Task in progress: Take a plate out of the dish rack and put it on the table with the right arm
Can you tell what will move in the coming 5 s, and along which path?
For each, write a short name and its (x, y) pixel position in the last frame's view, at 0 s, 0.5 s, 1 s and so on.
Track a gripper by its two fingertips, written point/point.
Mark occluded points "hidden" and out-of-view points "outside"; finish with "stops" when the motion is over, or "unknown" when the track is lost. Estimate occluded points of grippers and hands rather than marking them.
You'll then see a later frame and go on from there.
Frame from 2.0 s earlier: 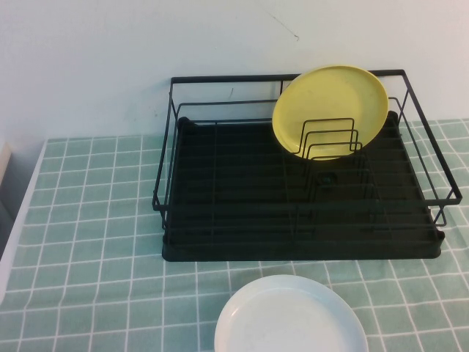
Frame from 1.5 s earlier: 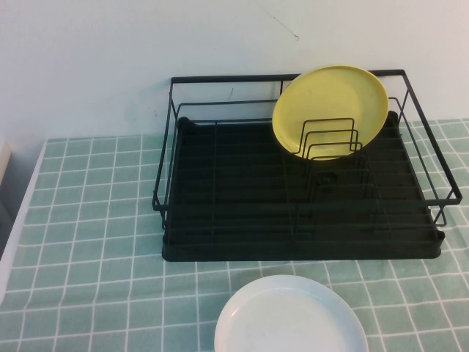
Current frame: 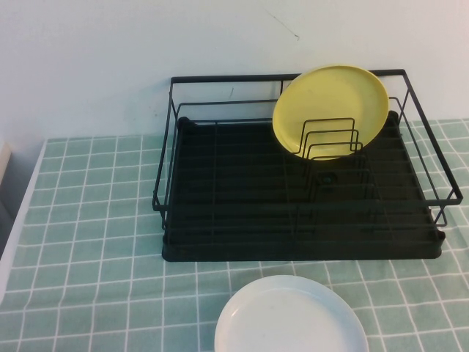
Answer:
yellow plate: (330, 112) (330, 112) (330, 112) (330, 112) (330, 112) (329, 108) (329, 86) (328, 44) (321, 87) (301, 277) (294, 323)
robot's right gripper: outside outside outside (376, 78)/(381, 70) (352, 89)/(367, 67) (361, 71)/(364, 67) (364, 57)/(366, 55) outside (383, 47)/(384, 46) (343, 251)/(343, 249) (334, 284)/(334, 283)

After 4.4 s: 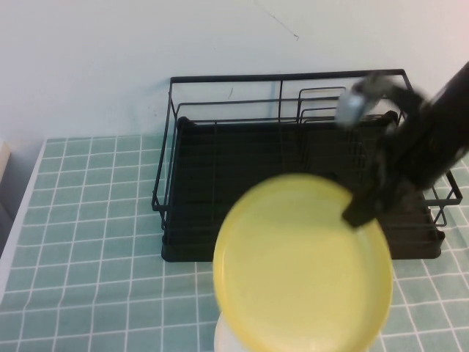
yellow plate: (303, 268) (296, 314) (294, 337) (292, 342) stops
robot's right gripper: (352, 212)/(352, 211) (336, 281)/(336, 280) (327, 285)/(334, 275) (314, 204)/(316, 201) outside outside outside outside outside outside outside

